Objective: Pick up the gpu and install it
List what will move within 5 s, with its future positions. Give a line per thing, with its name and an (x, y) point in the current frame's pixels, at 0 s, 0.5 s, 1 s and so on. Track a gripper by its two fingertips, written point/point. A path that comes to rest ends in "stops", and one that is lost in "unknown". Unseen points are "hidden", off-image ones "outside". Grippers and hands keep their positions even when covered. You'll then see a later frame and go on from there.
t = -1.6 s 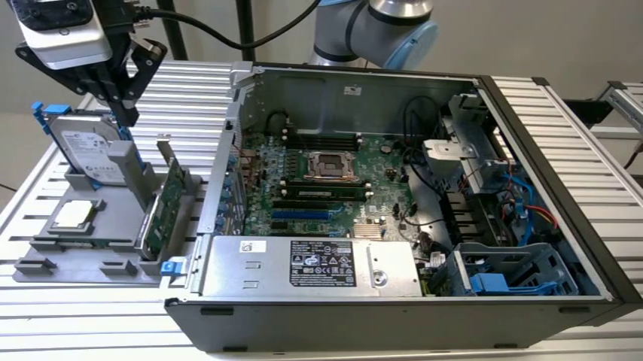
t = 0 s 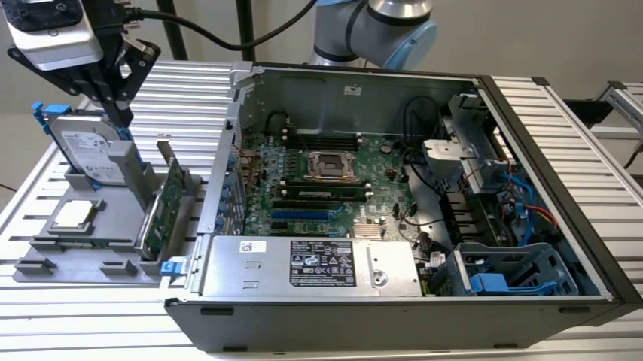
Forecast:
gripper: (127, 124)/(127, 124) (124, 124)/(124, 124) (123, 124)/(123, 124) (121, 127)/(121, 127) (120, 130)/(120, 130) (118, 133)/(118, 133) (116, 137)/(116, 137) (115, 139)/(115, 139) (114, 141)/(114, 141) (112, 144)/(112, 144) (111, 148)/(111, 148)

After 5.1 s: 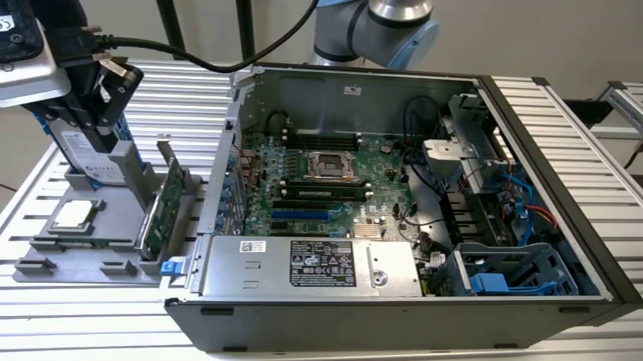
gripper: (110, 149)/(110, 149) (109, 152)/(109, 152) (108, 153)/(108, 153) (108, 153)/(108, 153) (108, 153)/(108, 153) (145, 146)/(60, 141) (145, 146)/(60, 141) (145, 146)/(60, 141) (146, 148)/(61, 143) (147, 151)/(63, 146) (148, 154)/(65, 149)

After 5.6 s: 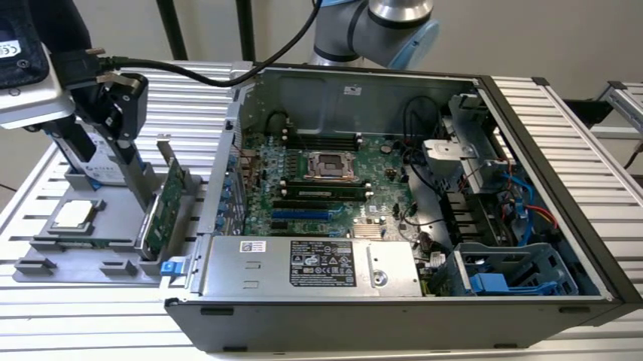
gripper: (148, 154)/(65, 149) (149, 156)/(67, 151) (150, 158)/(68, 153) (151, 160)/(70, 155) (152, 162)/(71, 157) (153, 164)/(73, 159) (154, 166)/(74, 161) (154, 166)/(74, 161) (154, 166)/(74, 161) stops

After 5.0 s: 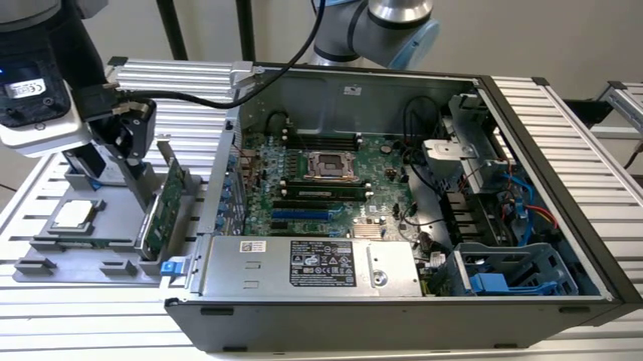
gripper: (156, 170)/(77, 166) (157, 173)/(79, 168) (158, 176)/(81, 171) (159, 178)/(82, 173) (160, 181)/(84, 176) (161, 183)/(86, 178) (162, 185)/(88, 181) (163, 187)/(89, 183) (164, 190)/(91, 185) (166, 192)/(93, 188) (167, 194)/(95, 190)

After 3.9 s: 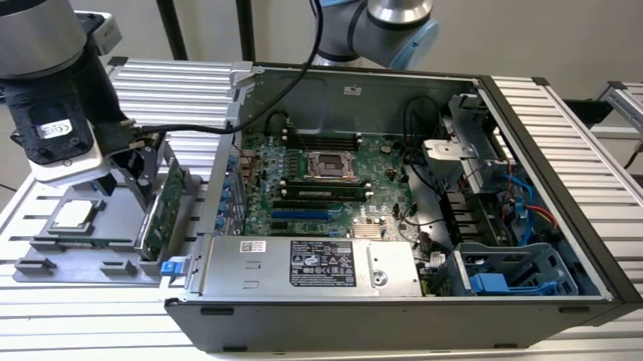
gripper: (164, 189)/(91, 185) (165, 192)/(93, 187) (167, 194)/(95, 190) (168, 196)/(97, 192) (169, 199)/(98, 195) (170, 201)/(100, 197) (171, 203)/(101, 199) (172, 205)/(103, 201) (173, 207)/(104, 203) (174, 209)/(106, 205) (175, 211)/(107, 207)

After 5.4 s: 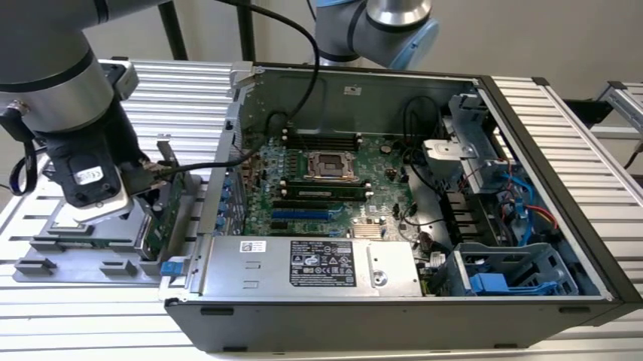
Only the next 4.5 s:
gripper: (176, 213)/(109, 210) (177, 216)/(111, 212) (177, 217)/(112, 213) (178, 219)/(113, 215) (179, 220)/(114, 216) (180, 222)/(115, 218) (180, 223)/(116, 220) stops

